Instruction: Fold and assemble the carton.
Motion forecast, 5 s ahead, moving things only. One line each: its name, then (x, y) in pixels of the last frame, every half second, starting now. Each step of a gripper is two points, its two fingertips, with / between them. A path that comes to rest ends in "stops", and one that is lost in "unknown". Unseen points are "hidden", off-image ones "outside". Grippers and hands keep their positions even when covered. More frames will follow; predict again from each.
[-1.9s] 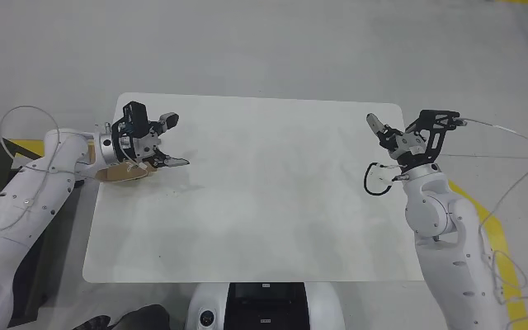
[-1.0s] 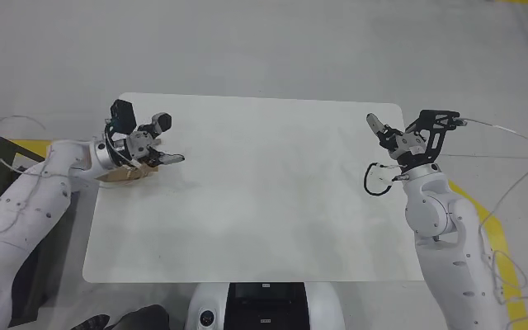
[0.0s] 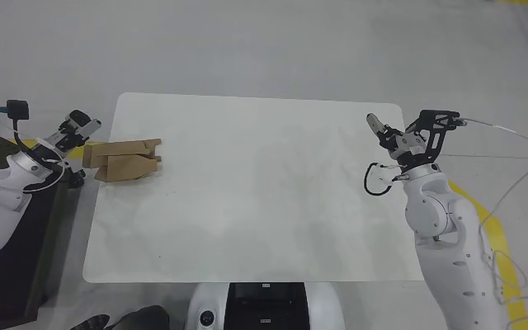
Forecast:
robot's left gripper: (86, 117)/(99, 124) (86, 116)/(99, 124) (78, 115)/(86, 118) (55, 143)/(30, 122) (59, 163)/(42, 136) (76, 169)/(74, 141) (81, 168)/(81, 142) (84, 158)/(84, 148) (84, 158)/(84, 148) (82, 166)/(82, 142) (80, 165)/(78, 138)

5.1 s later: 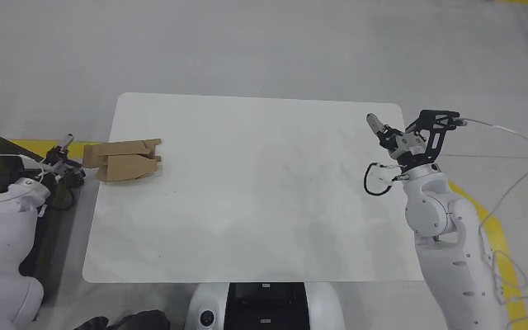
brown cardboard carton: (124, 160) (124, 160) (124, 160) (124, 160) (124, 160) (122, 158) (111, 152) (127, 146) (151, 140) (186, 140) (215, 144)
robot's left gripper: (73, 163)/(69, 135) (51, 164)/(45, 136) (67, 175)/(62, 148) (83, 176)/(85, 150) (92, 172)/(94, 149) (88, 154)/(88, 154) (70, 140)/(70, 140) (64, 122)/(64, 122) (101, 107)/(101, 107) (163, 110)/(163, 110) (182, 112)/(182, 112)

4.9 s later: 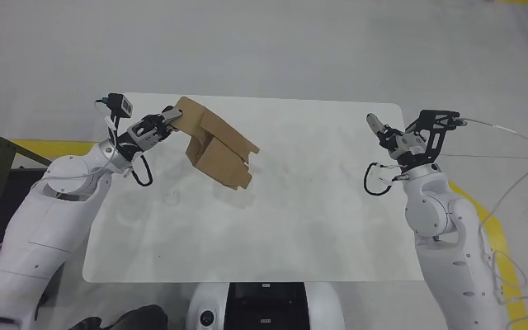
brown cardboard carton: (215, 144) (215, 144) (215, 144) (215, 144) (215, 144) (215, 144) (217, 143) (224, 141) stops
robot's left gripper: (183, 112)/(182, 112) (182, 112)/(182, 112) (182, 112)/(182, 112) (182, 112)/(182, 112) (182, 112)/(182, 112) (182, 112)/(182, 112) (182, 112)/(182, 112) (191, 107)/(191, 106) (201, 107)/(201, 106) stops
robot's right gripper: (365, 117)/(411, 116) (365, 117)/(411, 116) (365, 117)/(412, 116) (365, 117)/(412, 116) (365, 117)/(412, 116) (365, 117)/(412, 116) (365, 117)/(412, 116) (355, 124)/(381, 124) (312, 149)/(332, 155) (289, 160)/(297, 175) (309, 145)/(317, 161)

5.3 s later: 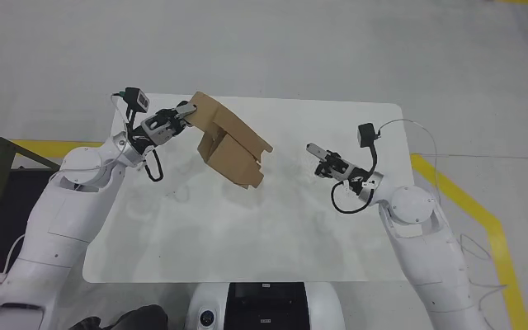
brown cardboard carton: (228, 141) (244, 138) (250, 137) (253, 139) (255, 142) (256, 145) (258, 143) (259, 141) (263, 142) (267, 154) (266, 161)
robot's left gripper: (197, 107)/(197, 107) (215, 103)/(214, 103) (223, 105)/(223, 105) (223, 108)/(223, 108) (223, 118)/(223, 118) (226, 123)/(226, 123) (228, 125)/(228, 125) (226, 122)/(226, 122) (204, 125)/(203, 104) (201, 133)/(190, 110) (210, 139)/(198, 119)
robot's right gripper: (308, 145)/(315, 162) (287, 157)/(278, 178) (293, 158)/(272, 179) (296, 144)/(272, 163) (301, 138)/(275, 158) (295, 135)/(271, 154) (285, 135)/(269, 148) (272, 142)/(272, 142) (279, 144)/(278, 144) (282, 156)/(282, 157) (287, 161)/(287, 161)

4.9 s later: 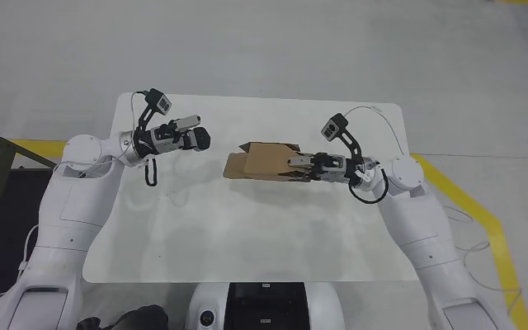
brown cardboard carton: (266, 162) (264, 160) (266, 151) (264, 154) (258, 156) (252, 155) (253, 153) (254, 151) (259, 155) (260, 154) (261, 159)
robot's left gripper: (210, 139)/(198, 119) (216, 143)/(206, 122) (232, 146)/(225, 132) (242, 155)/(234, 133) (245, 149)/(234, 127) (240, 145)/(225, 124) (236, 140)/(218, 120) (236, 132)/(216, 114) (237, 136)/(218, 118) (240, 149)/(223, 131) (240, 163)/(227, 140)
robot's right gripper: (287, 161)/(287, 161) (284, 160)/(284, 160) (290, 150)/(290, 150) (290, 153)/(289, 153) (285, 162)/(285, 162) (281, 163)/(281, 163) (280, 161)/(280, 162) (280, 159)/(279, 160) (278, 157)/(278, 157) stops

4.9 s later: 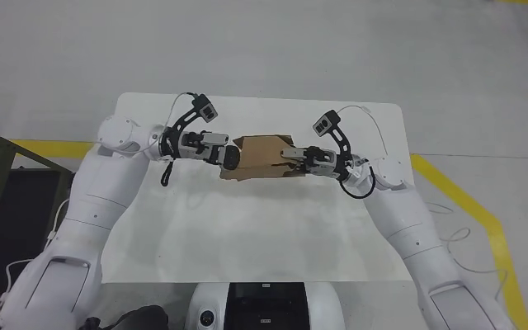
brown cardboard carton: (262, 158) (257, 160) (254, 157) (251, 154) (248, 151) (243, 157) (248, 164) (251, 165) (252, 159) (265, 151) (266, 146)
robot's left gripper: (239, 161)/(225, 139) (245, 164)/(230, 137) (247, 160)/(231, 134) (248, 154)/(243, 145) (245, 149)/(245, 148) (242, 153)/(242, 153) (248, 168)/(248, 168) (250, 167)/(250, 167) (252, 161)/(252, 160) (267, 150)/(267, 149) (266, 143)/(266, 143)
robot's right gripper: (281, 152)/(280, 152) (277, 154)/(277, 155) (277, 153)/(277, 153) (277, 152)/(276, 152) (276, 151)/(276, 152) (305, 136)/(285, 159) (305, 158)/(295, 175) (305, 159)/(295, 176) (303, 149)/(298, 161) (315, 144)/(308, 156) (322, 147)/(310, 157)

